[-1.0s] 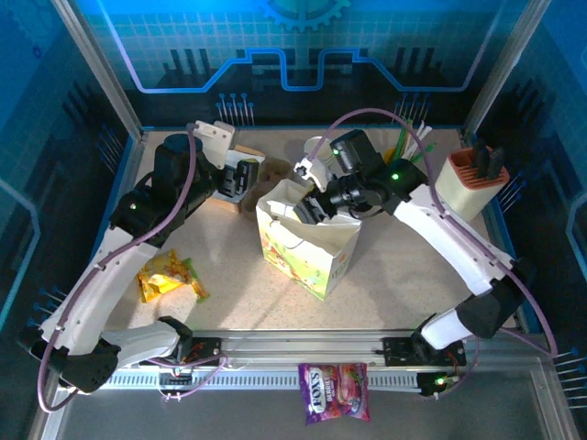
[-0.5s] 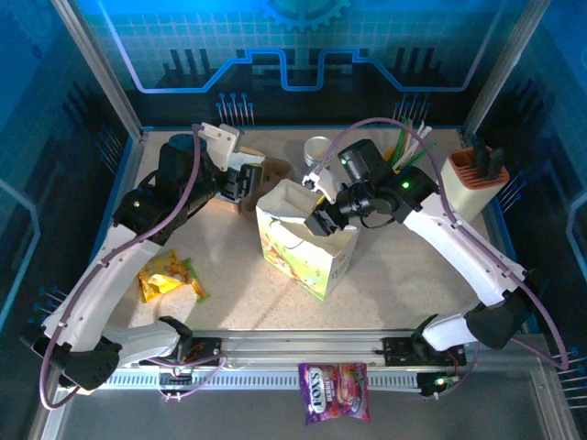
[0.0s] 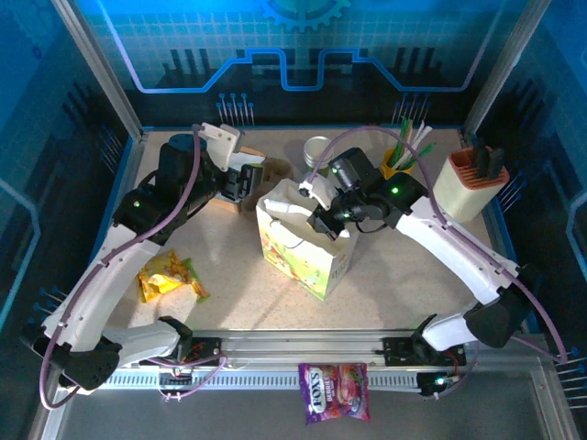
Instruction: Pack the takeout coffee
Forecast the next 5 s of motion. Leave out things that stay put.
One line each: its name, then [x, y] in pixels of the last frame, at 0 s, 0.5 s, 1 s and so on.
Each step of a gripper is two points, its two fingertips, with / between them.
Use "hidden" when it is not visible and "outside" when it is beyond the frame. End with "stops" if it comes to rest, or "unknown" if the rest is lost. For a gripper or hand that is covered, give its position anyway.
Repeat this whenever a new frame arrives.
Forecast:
robot's left gripper: [230, 155]/[258, 167] [231, 155]/[258, 167] [231, 156]/[258, 168] [231, 156]/[258, 168] [233, 158]/[260, 169] [236, 160]/[262, 168] [216, 177]/[247, 181] [181, 198]/[213, 193] [186, 208]/[217, 204] stops
robot's right gripper: [310, 222]/[310, 222] [303, 228]/[304, 227] [301, 236]/[306, 230] [301, 229]/[310, 216] [303, 226]/[313, 211] [317, 202]/[333, 186] [360, 179]/[389, 170] [398, 192]/[434, 193] [391, 211]/[423, 212] [382, 204]/[414, 202] [380, 204]/[411, 201]

